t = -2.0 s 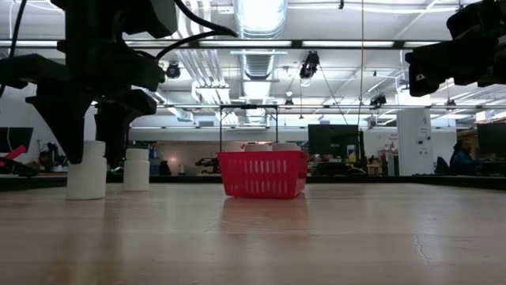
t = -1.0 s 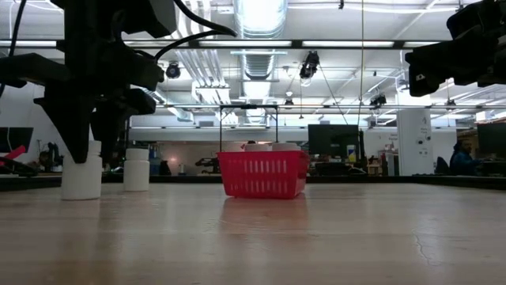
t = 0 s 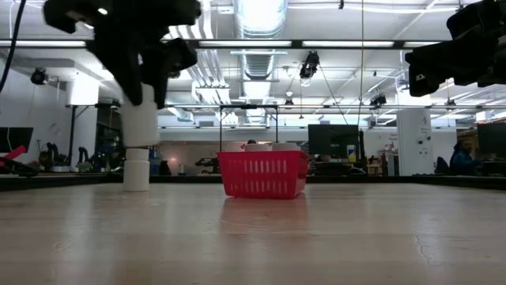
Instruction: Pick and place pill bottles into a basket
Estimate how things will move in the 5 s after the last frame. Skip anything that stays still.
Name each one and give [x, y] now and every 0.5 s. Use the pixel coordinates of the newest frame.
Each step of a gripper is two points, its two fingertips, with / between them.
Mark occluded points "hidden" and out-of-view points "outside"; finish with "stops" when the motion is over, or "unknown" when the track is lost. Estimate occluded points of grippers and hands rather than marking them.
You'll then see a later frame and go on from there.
white pill bottle: [139, 115] [191, 105] [236, 103] [247, 106] [241, 118] [233, 132] [225, 146] [220, 155] [216, 161] [212, 167] [210, 169]
red plastic basket: [263, 174] [263, 174] [263, 174] [263, 174] [263, 174] [258, 174] [253, 174] [248, 174] [243, 174] [238, 174] [236, 174]
robot's left gripper: [164, 105]/[148, 102] [214, 92]/[200, 91] [254, 89]/[243, 89] [265, 89]/[254, 90] [267, 95]/[255, 96] [260, 108]/[249, 110] [251, 130]/[239, 132] [235, 138]/[223, 139] [232, 139]/[219, 139] [233, 139]/[218, 140] [230, 122]/[216, 124]

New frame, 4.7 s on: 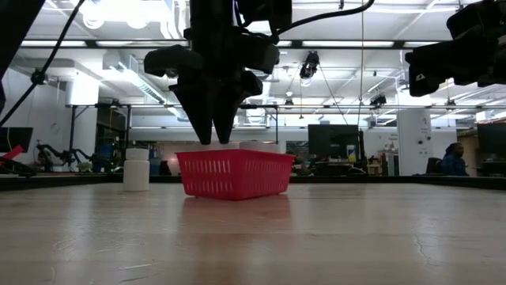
white pill bottle: [136, 170] [136, 170] [136, 170] [136, 170] [136, 170] [136, 170] [136, 170] [137, 170] [137, 169] [145, 149] [166, 116]
robot's left gripper: [231, 138]/[216, 139] [227, 107]/[213, 108] [193, 120]/[177, 121] [186, 126]/[168, 127] [184, 133]/[161, 137] [167, 158]/[146, 159] [161, 171]/[140, 173] [157, 174]/[137, 176] [154, 174]/[143, 176] [157, 157]/[147, 157] [179, 113]/[167, 110]

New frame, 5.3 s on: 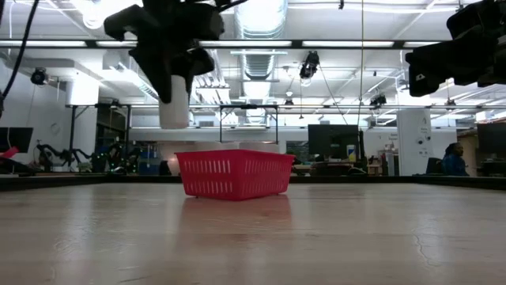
white pill bottle: [173, 102] [202, 107] [230, 112] [235, 117] [234, 129] [230, 150] [231, 169] stops
robot's left gripper: [187, 104]/[174, 101] [225, 100]/[211, 98] [247, 108]/[232, 108] [251, 112]/[236, 112] [253, 123]/[238, 123] [251, 140]/[231, 141] [254, 133]/[230, 134] [261, 72]/[241, 69] [215, 54]/[206, 50] [155, 0]/outside outside

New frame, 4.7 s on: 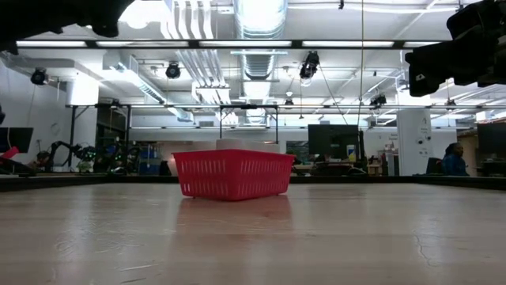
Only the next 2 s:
robot's left gripper: outside outside [112, 7]/outside [112, 30]/[111, 30] [121, 69]/[121, 69]

